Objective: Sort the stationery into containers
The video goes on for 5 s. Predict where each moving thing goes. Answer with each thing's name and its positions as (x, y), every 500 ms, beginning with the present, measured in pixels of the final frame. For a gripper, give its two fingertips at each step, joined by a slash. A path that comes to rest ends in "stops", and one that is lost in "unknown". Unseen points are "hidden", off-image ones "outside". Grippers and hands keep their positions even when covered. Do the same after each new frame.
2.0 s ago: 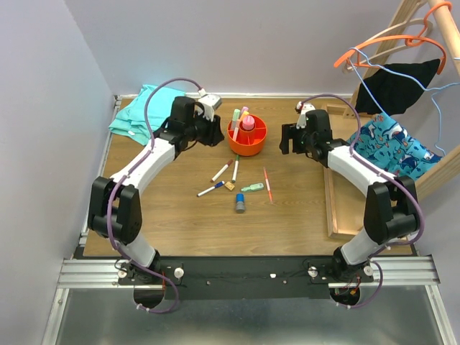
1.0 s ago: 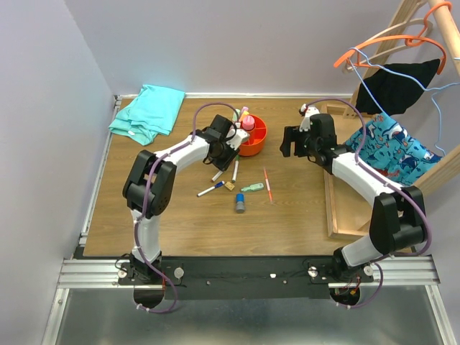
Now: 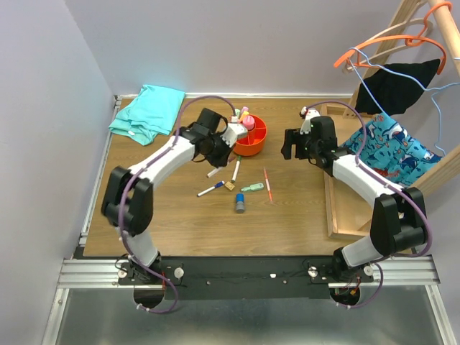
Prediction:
white marker with brown cap: (218, 168) (237, 143) (247, 127) (252, 130) (249, 134) (244, 143) stops
white marker with blue cap: (211, 189) (211, 189) (211, 189) (211, 189) (211, 189) (211, 189) (211, 189) (211, 189) (211, 189) (211, 186) (223, 151)
robot's left gripper: (226, 164)/(226, 164) (242, 136)/(242, 136) (250, 122)/(250, 122) (254, 126)/(254, 126) (253, 126)/(255, 130) (239, 130)/(243, 136) (215, 177)/(218, 182) (218, 186)/(221, 190) (221, 179)/(223, 183) (221, 184)/(222, 185) (234, 139)/(235, 141)

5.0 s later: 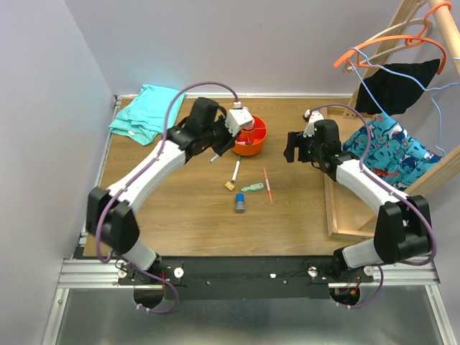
white marker with blue cap: (222, 152) (235, 134) (243, 124) (244, 126) (244, 131) (243, 137) (242, 139) (242, 139) (242, 139) (242, 139) hidden
robot's left gripper: (233, 143)/(234, 145) (247, 118)/(248, 119) (250, 112)/(252, 113) (250, 115)/(251, 116) (246, 122)/(247, 124) (240, 123)/(244, 127) (228, 145)/(234, 148) (230, 171)/(235, 174) (233, 173)/(236, 175) (218, 183)/(223, 186) (236, 158)/(241, 163)

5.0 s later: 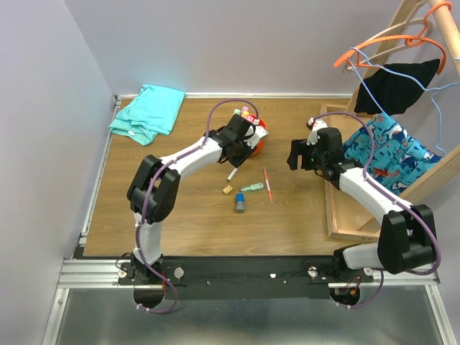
white marker with green cap: (235, 170) (235, 170) (235, 170) (235, 169) (238, 156) (241, 128) (244, 115) (242, 114) (238, 123) (237, 126) (237, 127)
robot's left gripper: (236, 158)/(241, 163) (240, 159)/(244, 164) (239, 161)/(244, 165) (240, 164)/(242, 166) (249, 148)/(250, 149) (247, 109)/(247, 110) (250, 104)/(251, 105) (241, 103)/(242, 103) (240, 114)/(241, 114) (238, 118)/(241, 119) (235, 122)/(238, 124)

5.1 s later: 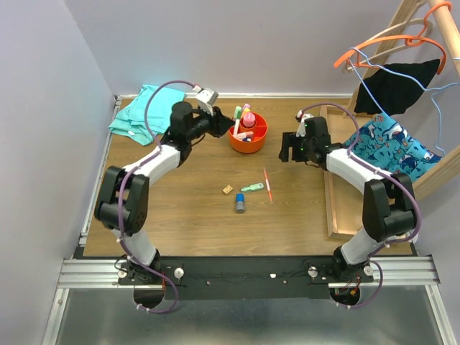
thin orange pen: (268, 185) (269, 185) (270, 185) (270, 185) (270, 179) (249, 138) (237, 124) (236, 126) (234, 128) (231, 130) (230, 130)
robot's left gripper: (230, 119)/(234, 121) (202, 140)/(206, 141) (197, 149)/(202, 150) (196, 150)/(201, 151) (195, 149)/(200, 150) (195, 143)/(200, 145) (194, 143)/(199, 144) (193, 144)/(198, 146) (194, 146)/(198, 147) (195, 144)/(199, 145) (213, 151)/(219, 155)
robot's right gripper: (279, 156)/(297, 155) (269, 172)/(284, 172) (260, 174)/(275, 172) (264, 170)/(266, 170) (263, 163)/(264, 163) (238, 116)/(239, 116) (228, 102)/(229, 101) (230, 109)/(230, 109) (231, 114)/(232, 114) (229, 123)/(237, 117) (242, 100)/(260, 89)

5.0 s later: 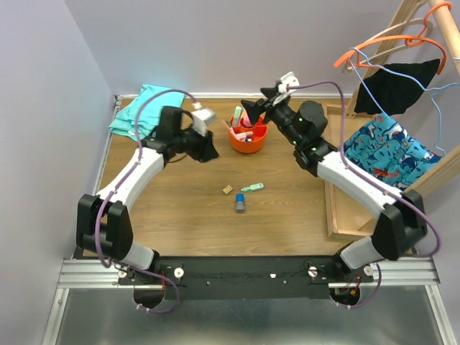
small pale green highlighter: (252, 188) (252, 188) (252, 188) (252, 188) (252, 188) (252, 188) (252, 179) (252, 135) (260, 102) (260, 104) (258, 111)
robot's left gripper: (213, 151)/(219, 155) (243, 171)/(247, 180) (244, 176)/(246, 184) (197, 166)/(203, 173) (178, 168)/(186, 172) (175, 169)/(183, 173) (176, 169)/(184, 172) stops
robot's right gripper: (242, 100)/(261, 89) (278, 143)/(300, 138) (290, 150)/(311, 145) (267, 191)/(269, 173) (252, 197)/(248, 183) (251, 196)/(248, 184) (250, 191)/(249, 186) (255, 128)/(258, 123) (256, 99)/(260, 98) (258, 103)/(261, 102) (256, 111)/(259, 111)

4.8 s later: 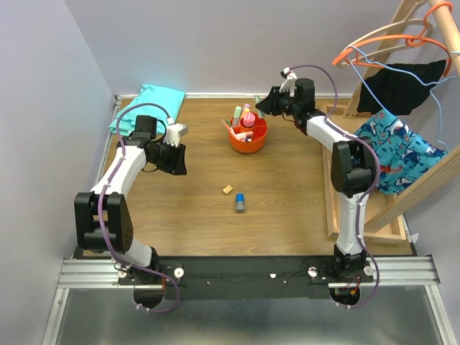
small pale green highlighter: (259, 107) (257, 116) hidden hidden hidden hidden hidden hidden hidden hidden hidden
robot's left gripper: (179, 169)/(186, 172) (179, 169)/(187, 172) (179, 160)/(187, 163) (177, 161)/(185, 165) (166, 170)/(175, 172) (167, 172)/(176, 175) stops
robot's right gripper: (257, 106)/(260, 106) (254, 114)/(260, 113) (256, 110)/(264, 109) (229, 133)/(234, 129) (230, 187)/(229, 176) (227, 192)/(222, 182) (228, 196)/(223, 188) (222, 188)/(221, 184) (238, 108)/(240, 105) (250, 101)/(252, 100) (253, 104)/(255, 104)

